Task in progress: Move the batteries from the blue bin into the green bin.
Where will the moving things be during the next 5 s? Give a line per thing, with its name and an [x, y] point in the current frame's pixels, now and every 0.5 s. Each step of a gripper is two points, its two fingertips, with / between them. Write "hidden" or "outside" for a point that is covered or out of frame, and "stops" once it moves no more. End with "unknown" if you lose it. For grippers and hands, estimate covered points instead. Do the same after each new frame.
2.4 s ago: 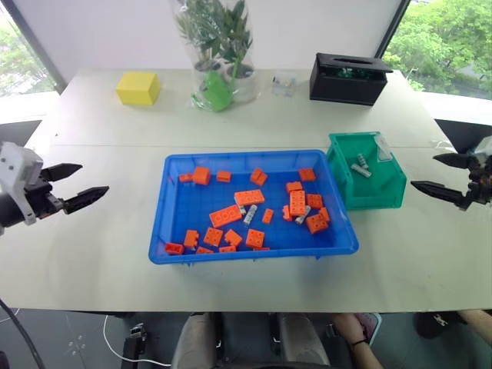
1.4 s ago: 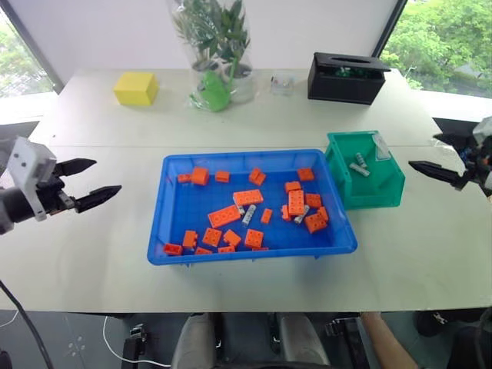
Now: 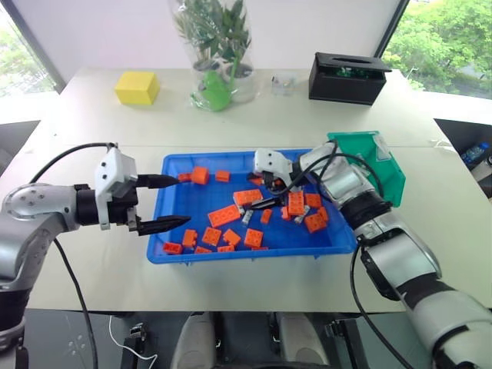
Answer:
grey battery: [241, 205] [239, 204] [241, 203] [240, 203] [237, 203] [274, 153] [344, 173] hidden hidden hidden [365, 184]
grey battery: [250, 214] [249, 214] [250, 214] [258, 214] [269, 213] [274, 213] [271, 212] [274, 213] [275, 213] [276, 189] [372, 160]
long orange brick: [248, 198] [226, 183] [197, 203] [183, 216] stops
small orange brick: [267, 216] [264, 216] [265, 216] [269, 216] [278, 217] [282, 218] [279, 217] [283, 217] [284, 216] [283, 213] [281, 213]
left gripper: [180, 181]/[191, 218] [178, 176]/[190, 212] [178, 171]/[191, 207] [178, 169]/[192, 205] [178, 168]/[192, 204] [180, 167]/[194, 203] [189, 162]/[202, 197] [197, 166]/[209, 203] [203, 176]/[212, 216] [205, 178]/[214, 218] [216, 178]/[222, 216]
right gripper: [247, 178]/[242, 208] [229, 173]/[227, 191] [224, 176]/[225, 203] [231, 181]/[234, 213] [234, 186]/[237, 214] [276, 141]/[273, 165] [346, 134]/[331, 161] [288, 182]/[287, 214] [272, 196]/[274, 226] [277, 178]/[274, 201] [378, 152]/[361, 169]

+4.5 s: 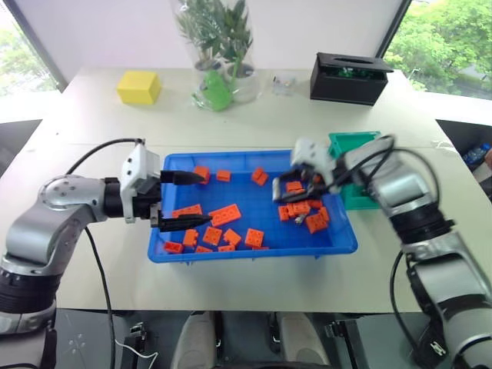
grey battery: hidden [365, 184] hidden hidden hidden hidden hidden hidden [374, 189] stops
grey battery: [276, 189] [372, 160] hidden [361, 161] [361, 161] hidden hidden hidden [364, 163] hidden hidden
long orange brick: [299, 202] [297, 201] [301, 202] [300, 202] [299, 202] [299, 202] [299, 202] [265, 207] [231, 213] [222, 214] [220, 214]
small orange brick: [283, 213] [281, 213] [284, 214] [283, 213] [282, 213] [282, 213] [282, 213] [279, 214] [277, 215] stops
small orange brick: [292, 210] [289, 209] [293, 210] [292, 210] [291, 210] [291, 210] [291, 210] [288, 211] [284, 213] stops
left gripper: [205, 178]/[214, 218] [216, 178]/[222, 216] [217, 177]/[224, 215] [217, 174]/[224, 212] [216, 172]/[223, 210] [213, 172]/[222, 210] [211, 172]/[221, 210] [214, 170]/[223, 207] [216, 168]/[225, 205] stops
right gripper: [277, 178]/[274, 201] [378, 152]/[361, 169] [336, 162]/[323, 191] [309, 185]/[299, 216] [307, 187]/[299, 221] [304, 185]/[299, 217] [301, 183]/[297, 214] [270, 188]/[268, 220] [239, 193]/[240, 227] [260, 189]/[271, 221] [287, 187]/[308, 216]

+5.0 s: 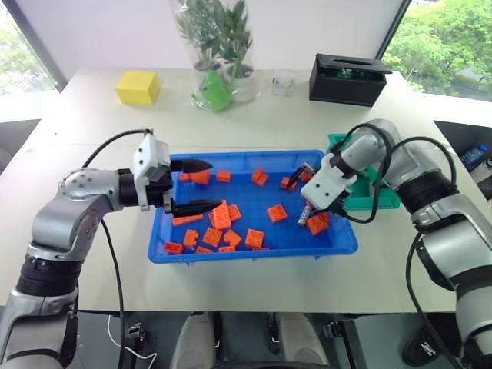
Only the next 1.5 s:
grey battery: [304, 215] [295, 198] [313, 148] [357, 177]
left gripper: [214, 166]/[223, 202] [213, 166]/[223, 202] [208, 167]/[218, 202] [193, 162]/[205, 196]
right gripper: [287, 187]/[308, 216] [294, 192]/[299, 200] [319, 139]/[315, 148] [379, 140]/[357, 158]

